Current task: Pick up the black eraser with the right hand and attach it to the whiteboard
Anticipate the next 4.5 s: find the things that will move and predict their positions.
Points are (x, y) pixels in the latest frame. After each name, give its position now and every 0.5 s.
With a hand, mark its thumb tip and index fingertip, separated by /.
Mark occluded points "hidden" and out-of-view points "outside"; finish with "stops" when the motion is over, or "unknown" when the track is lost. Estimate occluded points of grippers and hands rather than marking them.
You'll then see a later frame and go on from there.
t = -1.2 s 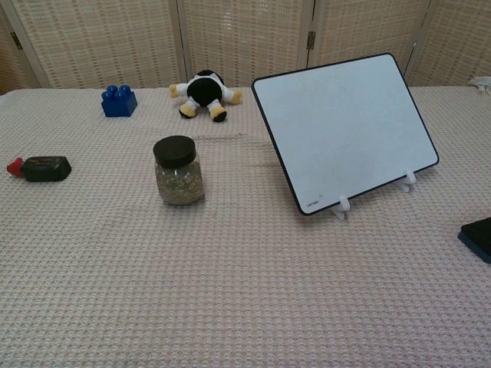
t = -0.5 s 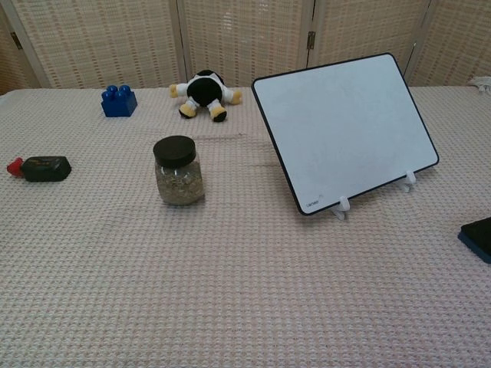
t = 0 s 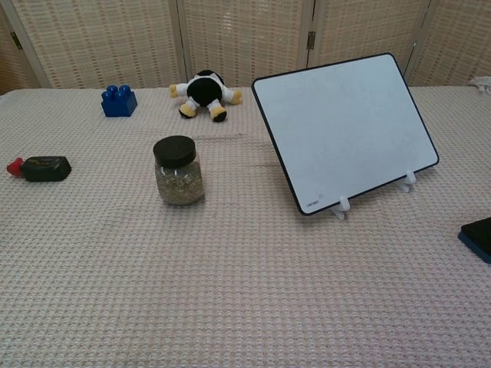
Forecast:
black eraser with blue base: (489, 237) (489, 237) (489, 238) (489, 243) (484, 209) (432, 142) (372, 109) (354, 110) stops
right robot hand: outside outside outside outside (489, 198)/(489, 167) (446, 155)/(441, 123) (387, 121)/(379, 91) (370, 120)/(360, 82) outside outside

